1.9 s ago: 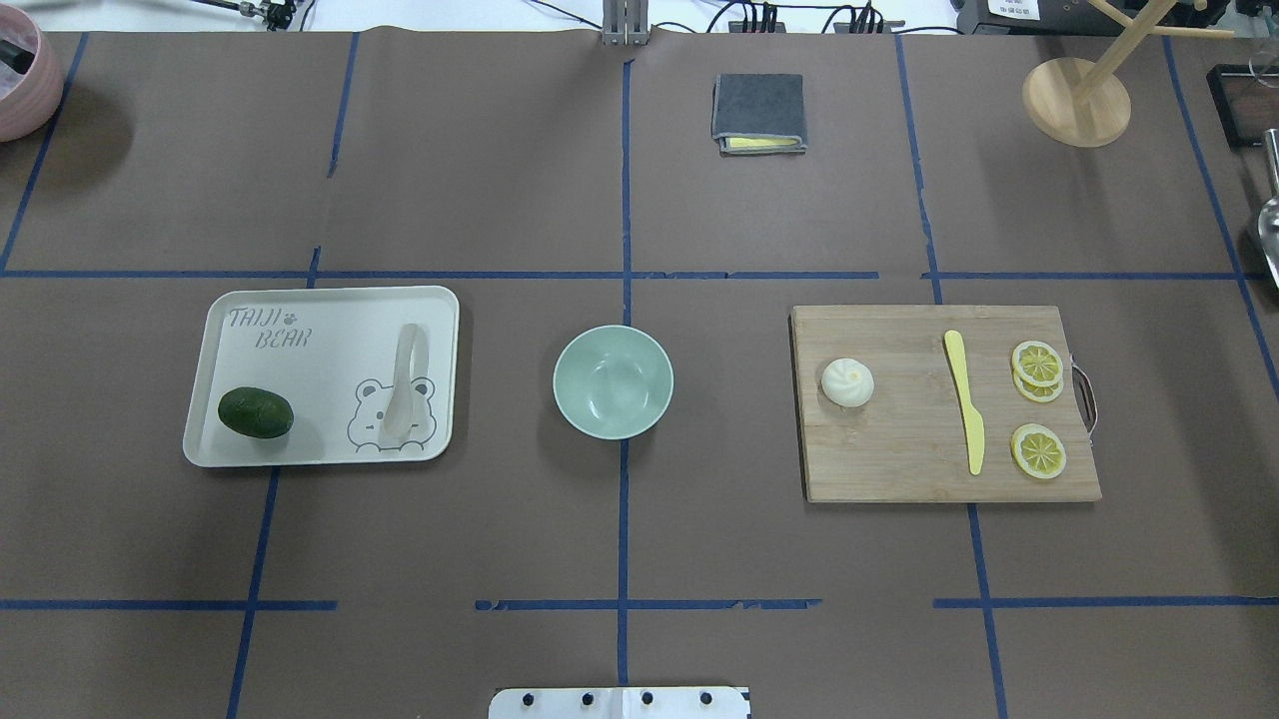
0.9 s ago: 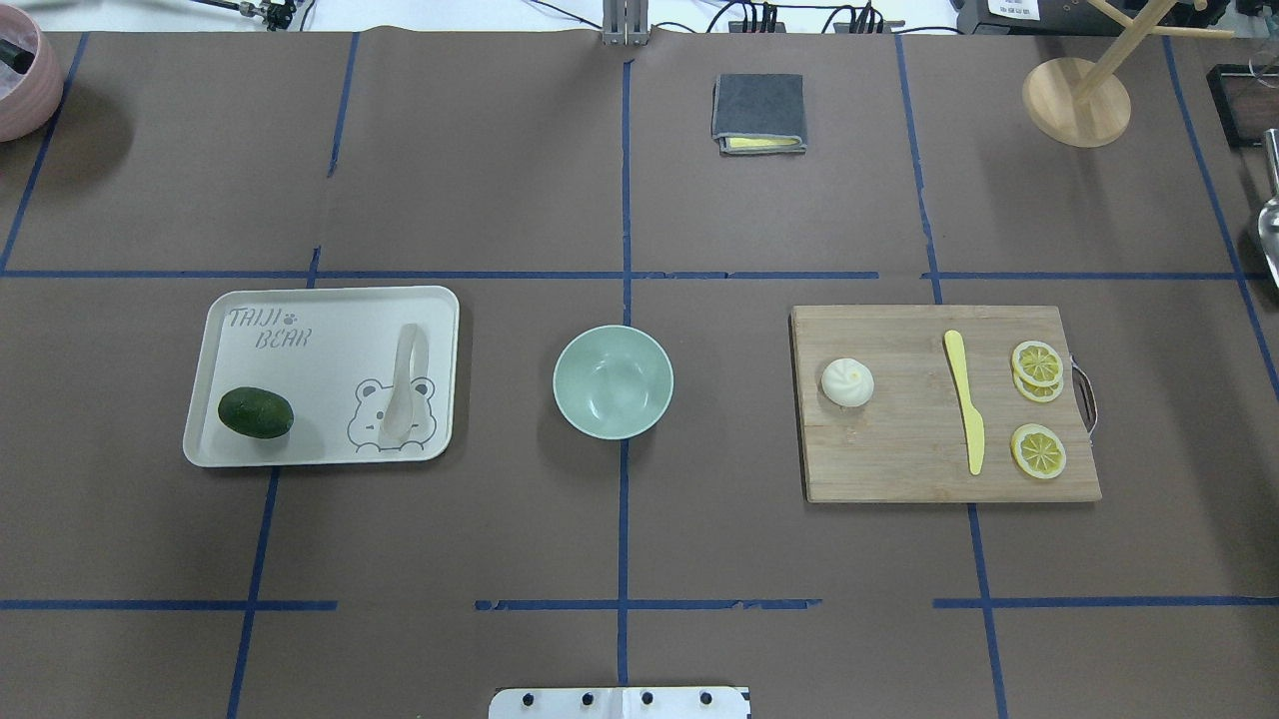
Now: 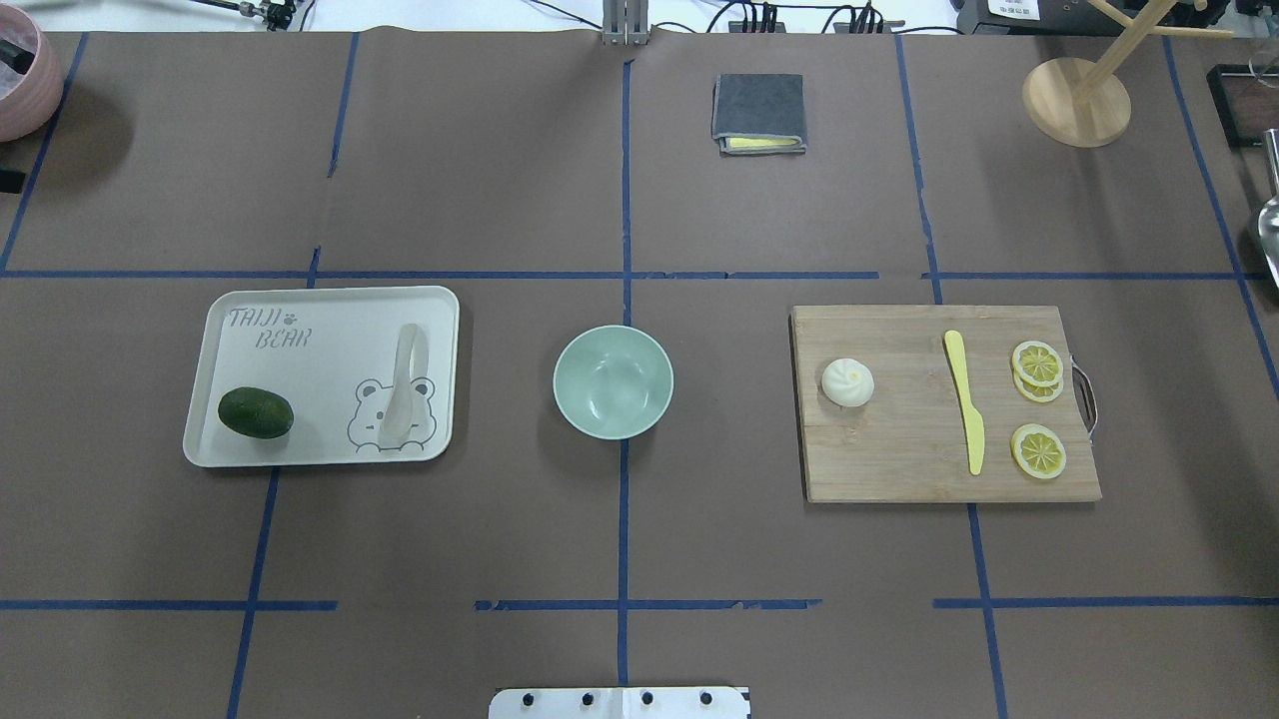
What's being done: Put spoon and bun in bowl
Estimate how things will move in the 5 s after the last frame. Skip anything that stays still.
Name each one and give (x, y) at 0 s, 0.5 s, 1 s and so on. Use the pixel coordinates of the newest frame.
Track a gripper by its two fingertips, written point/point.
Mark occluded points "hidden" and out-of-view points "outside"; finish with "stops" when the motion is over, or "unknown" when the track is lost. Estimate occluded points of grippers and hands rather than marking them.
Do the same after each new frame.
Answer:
white ceramic spoon: (402, 389) (402, 389) (402, 389) (402, 389) (402, 389) (404, 386) (436, 371) (520, 358) (582, 359) (600, 365) (600, 365)
robot's left gripper: outside/(20, 182) (176, 190)/(239, 223) (319, 293)/(392, 307) (376, 355)/(438, 359) (383, 363)/(432, 365) (401, 363)/(419, 364) (434, 349)/(447, 349) (504, 324)/(517, 319) (580, 348)/(592, 342) (576, 364)/(610, 352) (492, 332)/(572, 335)

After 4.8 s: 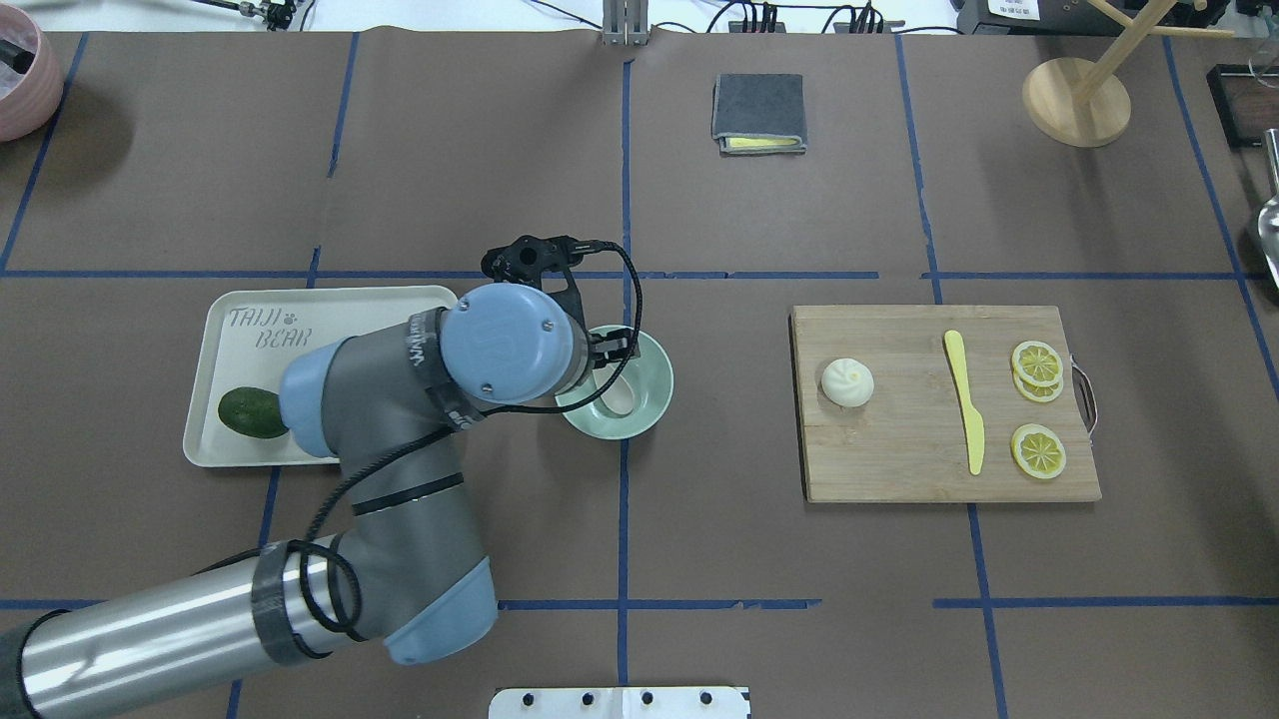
white steamed bun: (847, 382) (847, 382) (847, 382) (847, 382) (847, 382) (847, 382) (847, 382) (847, 382) (842, 385) (781, 373) (687, 360)
robot's left gripper: (544, 363)/(608, 352) (415, 271)/(494, 293) (179, 183)/(253, 217) outside outside outside outside stops
robot's right gripper: outside (1227, 242)/outside (1040, 238)/(1109, 233) (859, 260)/(938, 257) (795, 330)/(874, 320) (794, 348)/(866, 337) (807, 355)/(869, 345) (809, 367)/(867, 357) (825, 369)/(833, 368) (770, 352)/(778, 352) (649, 338)/(656, 338)

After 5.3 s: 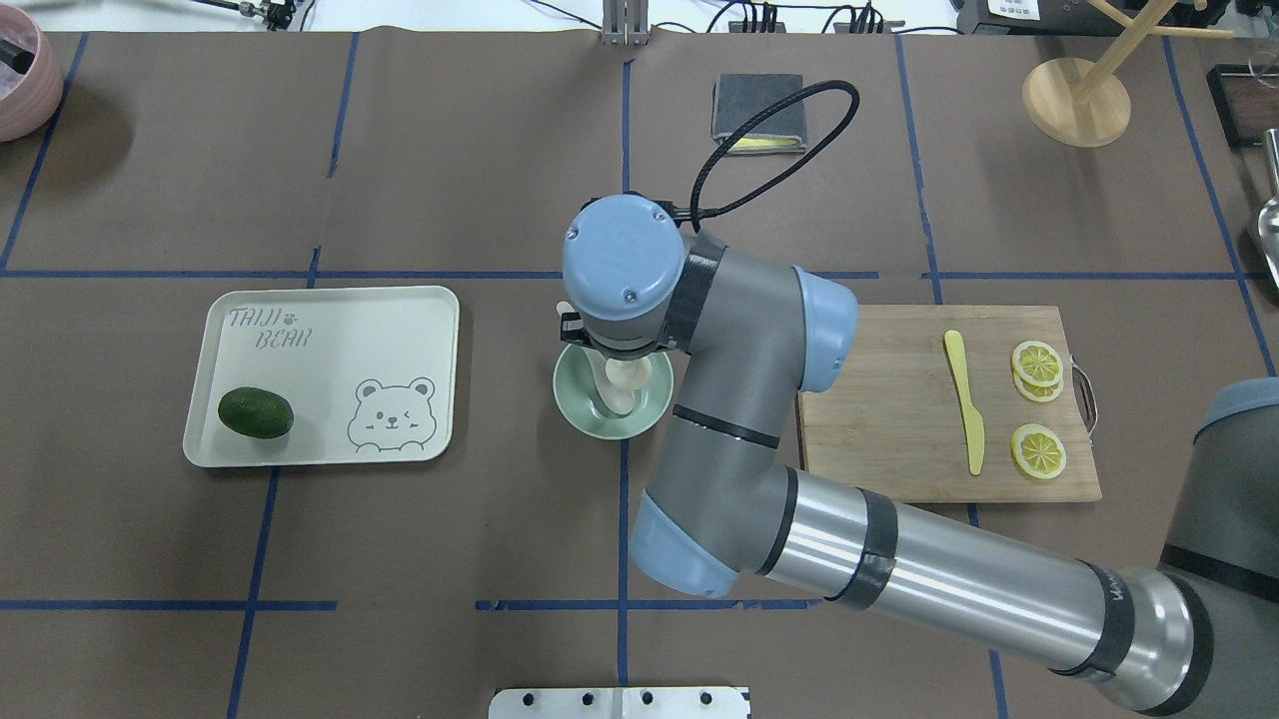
robot's right gripper: (612, 356)/(623, 357) (592, 350)/(642, 350) (714, 257)/(793, 245) (967, 199)/(1036, 173) (1199, 207)/(1263, 179) outside outside stops

